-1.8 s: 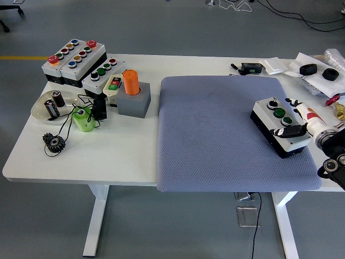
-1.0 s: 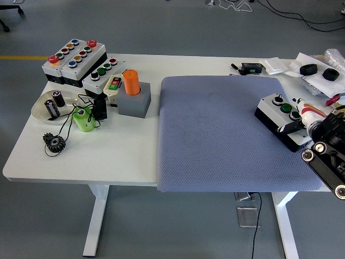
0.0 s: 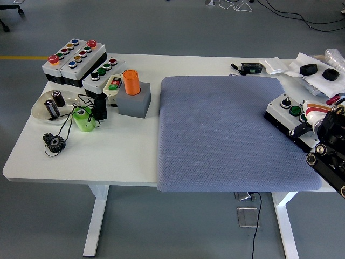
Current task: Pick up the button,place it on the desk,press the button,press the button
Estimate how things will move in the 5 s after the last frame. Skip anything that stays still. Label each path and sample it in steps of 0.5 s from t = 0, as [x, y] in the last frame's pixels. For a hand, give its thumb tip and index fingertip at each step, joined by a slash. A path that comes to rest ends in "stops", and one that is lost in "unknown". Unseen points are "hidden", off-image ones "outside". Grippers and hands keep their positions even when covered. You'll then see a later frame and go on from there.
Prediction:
white and black four-button control box: [294, 124] [272, 97] [242, 125] [235, 137] [235, 140] [238, 144] [240, 148] stops
white five-fingered robot hand: [289, 133]/[301, 104] [268, 112]/[287, 77] [244, 141]/[238, 104] [240, 152]/[225, 118] [240, 154]/[223, 122] [242, 158]/[226, 126] [245, 161]/[228, 130] [245, 162]/[226, 127] [242, 160]/[223, 125] [245, 146]/[231, 107] [259, 117]/[257, 92]

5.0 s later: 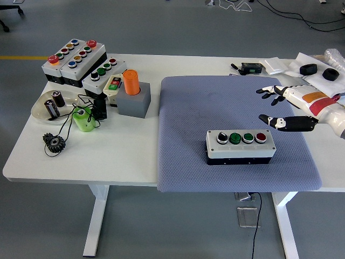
white five-fingered robot hand: [259, 117]/[257, 92] [263, 128]/[261, 114] [264, 138]/[262, 131] [262, 143]/[260, 136] [257, 142]/[255, 136] [250, 141]/[248, 136] [248, 142]/[246, 137] [266, 107]/[263, 104] [321, 84]/[320, 69] outside outside

